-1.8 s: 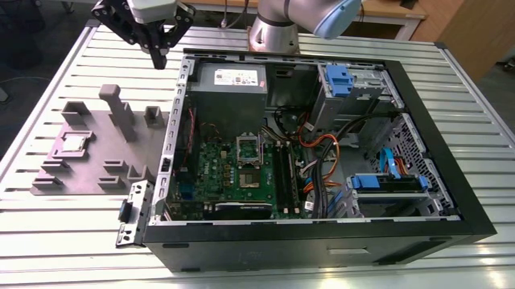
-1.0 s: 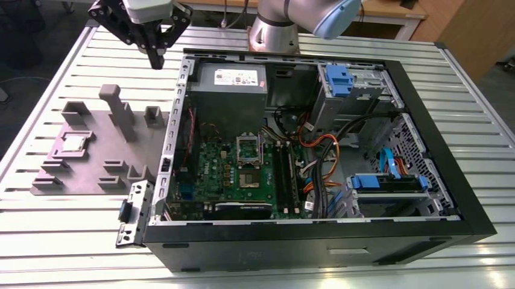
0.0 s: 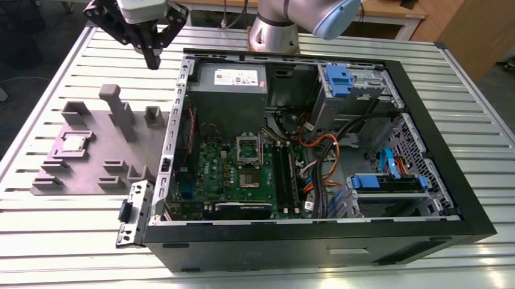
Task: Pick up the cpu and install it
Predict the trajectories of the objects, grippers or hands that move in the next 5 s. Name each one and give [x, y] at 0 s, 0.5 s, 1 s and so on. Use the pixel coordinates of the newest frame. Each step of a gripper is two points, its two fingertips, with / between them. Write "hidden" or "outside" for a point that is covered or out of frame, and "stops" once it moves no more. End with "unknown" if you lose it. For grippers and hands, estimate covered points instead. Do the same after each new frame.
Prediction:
gripper: [157, 70]/[157, 70] [155, 70]/[155, 70] [152, 70]/[151, 70] [144, 70]/[144, 70] [138, 71]/[138, 71] [133, 71]/[133, 71] [133, 71]/[132, 71] [131, 71]/[131, 71] [123, 71]/[122, 71] [118, 72]/[117, 72] [115, 72]/[114, 72]

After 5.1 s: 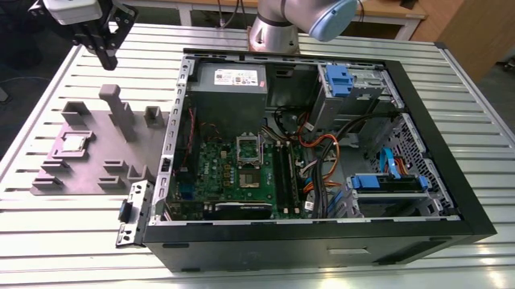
gripper: [115, 72]/[114, 72] [115, 72]/[114, 72] [115, 72]/[114, 72] [112, 72]/[112, 72] [109, 73]/[108, 73] [106, 74]/[105, 74] [103, 75]/[103, 75] [101, 75]/[100, 75] stops

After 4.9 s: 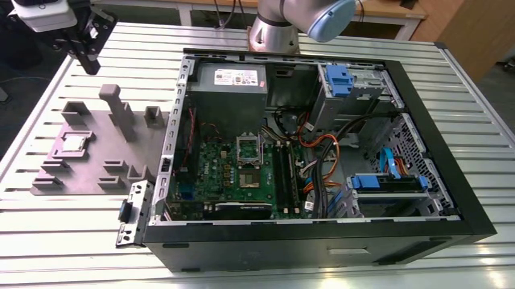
gripper: [98, 76]/[97, 76] [97, 76]/[97, 76] [97, 76]/[97, 76] [95, 77]/[95, 77] [92, 77]/[91, 77] [83, 78]/[83, 78] [70, 78]/[69, 78] [58, 78]/[57, 78] [45, 80]/[45, 80] [34, 80]/[34, 80] [32, 80]/[31, 80]

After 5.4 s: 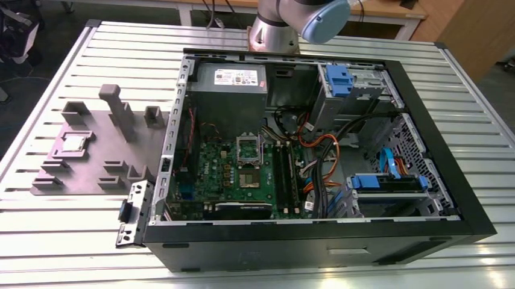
gripper: [31, 80]/[30, 80] [31, 80]/[30, 80] [30, 81]/[30, 81] [33, 85]/[29, 84] [42, 90]/[26, 89] [45, 92]/[24, 91] [50, 91]/[18, 90] [52, 91]/[13, 89] stops

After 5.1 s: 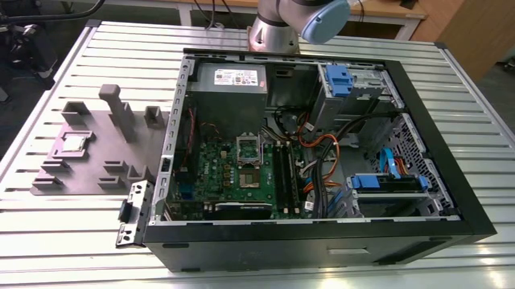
gripper: [54, 93]/[15, 91] [54, 93]/[15, 91] [55, 94]/[16, 92] [58, 99]/[16, 97] [61, 103]/[18, 102] [60, 104]/[22, 104] stops

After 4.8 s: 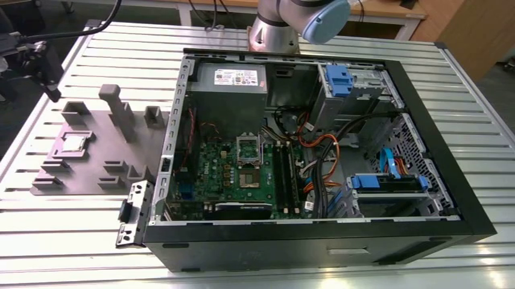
gripper: [61, 105]/[22, 106] [63, 108]/[25, 109] [66, 111]/[28, 112] [66, 111]/[29, 112] [66, 112]/[29, 113] [66, 112]/[29, 113] [67, 113]/[29, 114] [69, 115]/[32, 116] [71, 119]/[35, 120] [74, 124]/[39, 125] [80, 127]/[45, 128]

